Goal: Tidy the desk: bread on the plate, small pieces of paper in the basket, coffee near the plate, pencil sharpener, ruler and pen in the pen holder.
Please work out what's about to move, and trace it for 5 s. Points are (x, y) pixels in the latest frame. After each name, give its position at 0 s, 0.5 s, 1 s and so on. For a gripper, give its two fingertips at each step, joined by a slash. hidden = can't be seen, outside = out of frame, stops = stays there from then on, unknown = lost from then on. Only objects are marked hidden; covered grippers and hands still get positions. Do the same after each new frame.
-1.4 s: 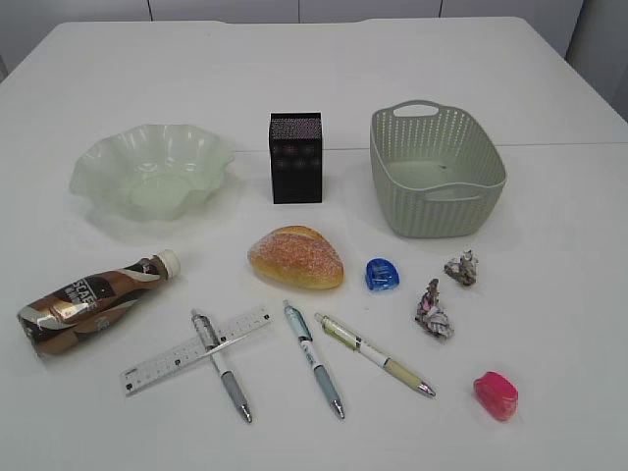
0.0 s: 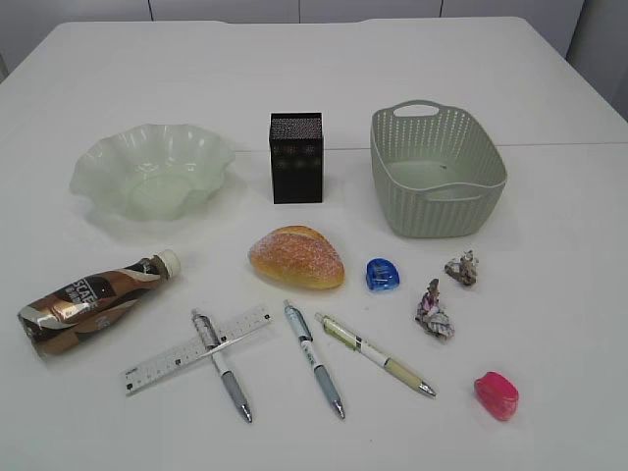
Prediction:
robot's left gripper: outside outside outside outside outside (12, 82)/(66, 93) outside/(48, 92) (4, 84)/(54, 99) (40, 105)/(79, 126) (158, 130)/(185, 163) (268, 169)/(282, 213)

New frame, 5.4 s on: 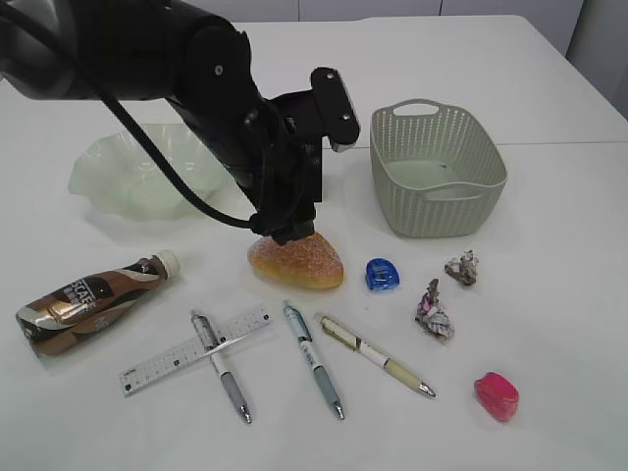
bread roll: (295, 257) (295, 257) (295, 258) (296, 258) (297, 259) (293, 258) (274, 245) (249, 204) (201, 169) (154, 134) (134, 133)
robot's left gripper: (288, 180)/(302, 224) (294, 211)/(307, 254) (307, 206)/(323, 249) (301, 227)/(318, 268) (302, 230)/(318, 270) (300, 249)/(305, 261) (289, 231)/(296, 240) (254, 181)/(266, 186) (190, 122)/(204, 121) (87, 108)/(101, 107) (129, 104)/(142, 102)

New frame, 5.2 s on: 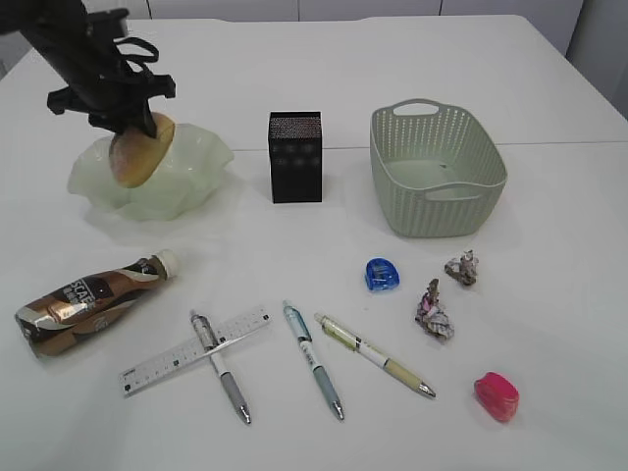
bread roll: (141, 149) (143, 168) (133, 178) stops
robot's left gripper: (137, 128)/(149, 126) (137, 148)/(156, 145) (115, 151)/(163, 149) (88, 106)/(137, 103) (29, 14)/(86, 13) outside outside stops
robot's right gripper: outside outside outside outside outside outside (615, 286)/outside (566, 273)/(622, 282) (496, 241)/(543, 240) (475, 262)/(519, 259) (447, 256)/(486, 252)

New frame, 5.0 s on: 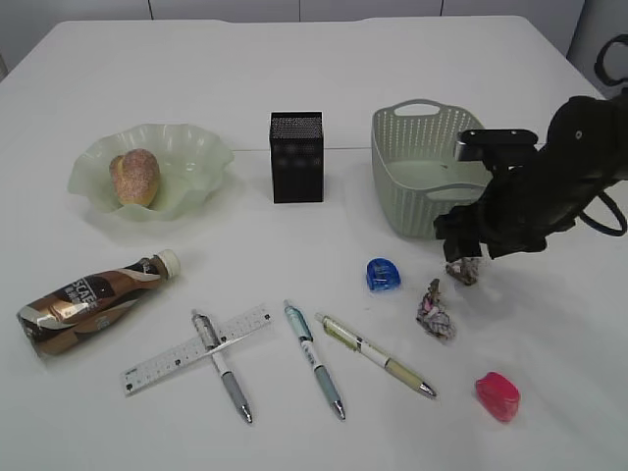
small crumpled paper: (462, 269) (462, 269) (462, 269) (462, 269) (462, 271) (473, 277) (496, 286) (520, 294) (497, 184) (467, 106) (443, 143)
robot's right gripper: (447, 257)/(485, 253) (446, 282)/(483, 277) (445, 278)/(482, 273) (445, 277)/(482, 273) (456, 276)/(471, 274) (466, 287)/(467, 287) (476, 303)/(477, 303) (523, 317)/(524, 317) (510, 138)/(512, 138) (469, 105)/(470, 105) (439, 146)/(445, 146)

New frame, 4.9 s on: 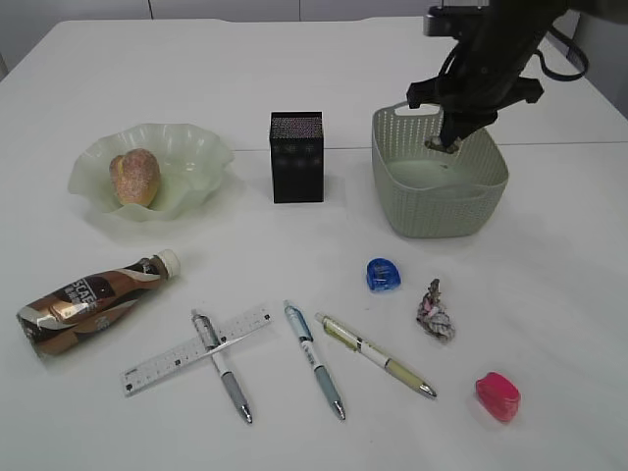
robot's right gripper: (446, 141)/(447, 141) (415, 148)/(455, 146) (412, 156)/(452, 152) (430, 114)/(476, 112) (444, 211)/(487, 203) (431, 290)/(471, 280) (413, 284)/(450, 274) (413, 284)/(450, 274) (411, 312)/(448, 302) (415, 319)/(451, 308) (414, 317)/(448, 306)

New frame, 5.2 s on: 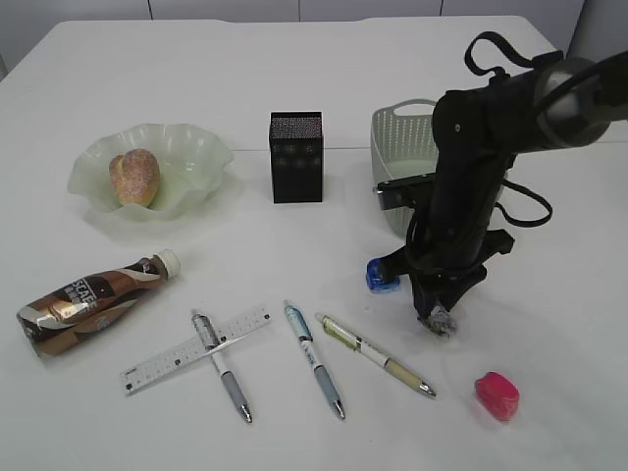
larger pinkish crumpled paper: (437, 314) (434, 297) (432, 258) (431, 145) (453, 112) (446, 143) (416, 178) (397, 174) stops
robot's right gripper: (420, 315)/(443, 307) (434, 316)/(435, 315) (430, 276)/(431, 276) (430, 149)/(431, 149) (465, 91)/(466, 91) (447, 127)/(448, 127) (426, 134)/(454, 131) (439, 166)/(472, 162) (441, 142)/(475, 139) (483, 58)/(526, 59) outside

